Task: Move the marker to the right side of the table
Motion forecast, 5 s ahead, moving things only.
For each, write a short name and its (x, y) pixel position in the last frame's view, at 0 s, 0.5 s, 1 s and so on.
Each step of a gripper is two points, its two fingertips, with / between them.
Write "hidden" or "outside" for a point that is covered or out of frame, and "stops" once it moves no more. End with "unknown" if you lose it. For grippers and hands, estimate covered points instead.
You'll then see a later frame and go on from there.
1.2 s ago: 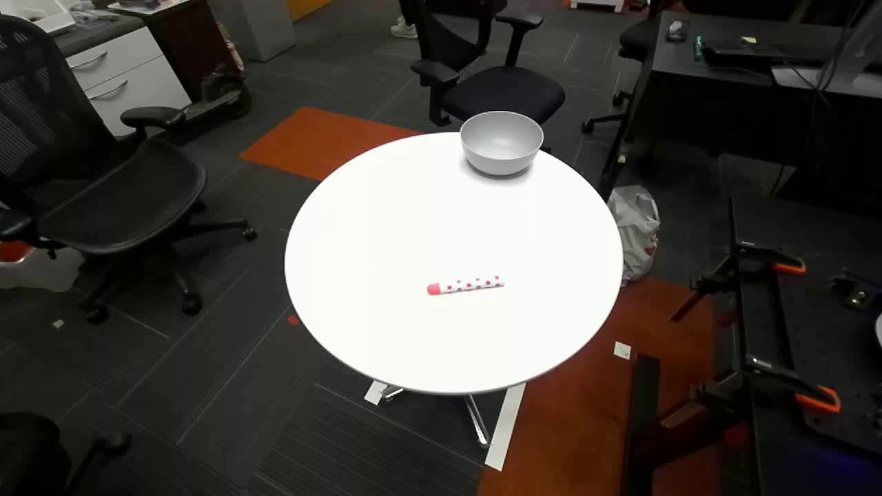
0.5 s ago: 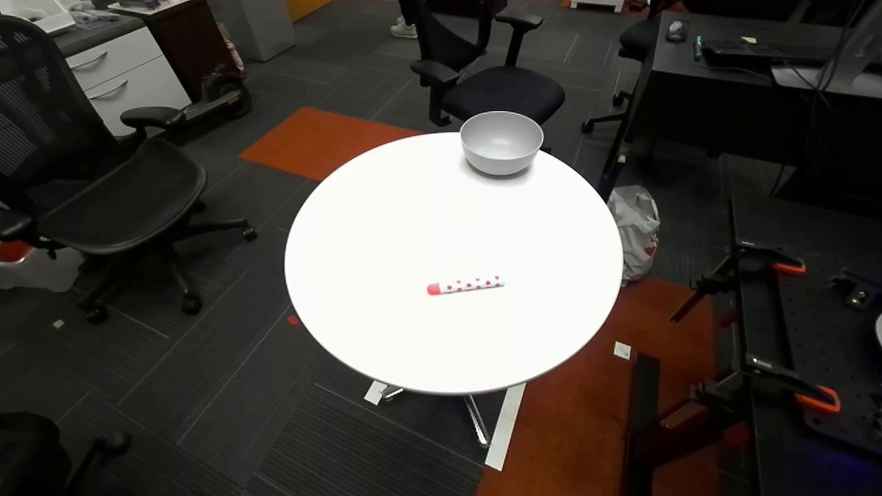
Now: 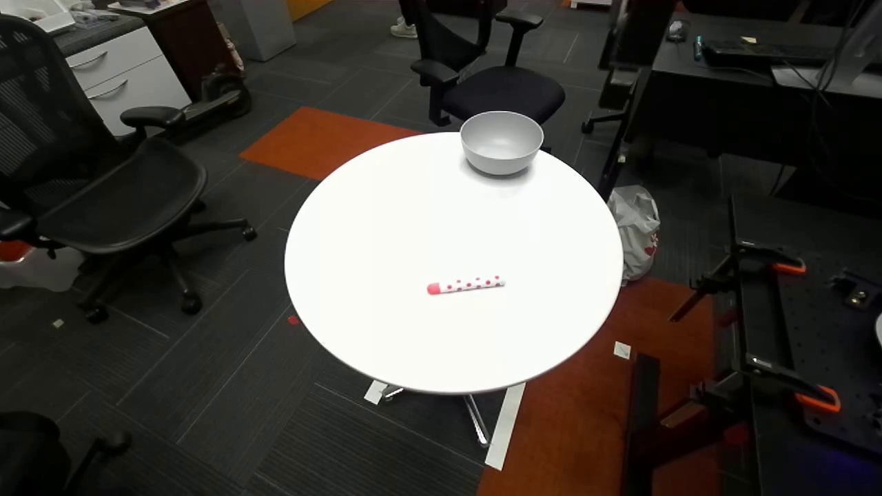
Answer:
white marker with red dots: (466, 285) (466, 285) (466, 285) (466, 285) (466, 285) (465, 278) (457, 255) (471, 201) (525, 175) (560, 183) (575, 198)
gripper: (607, 66)/(610, 102) (518, 160)/(516, 201) (479, 204)/(477, 247) (464, 230)/(463, 272) (458, 249)/(458, 290) (453, 266)/(452, 285) (447, 263)/(446, 272) (447, 193)/(443, 201) (512, 161)/(505, 167) (565, 172)/(555, 175) (570, 183)/(561, 185)

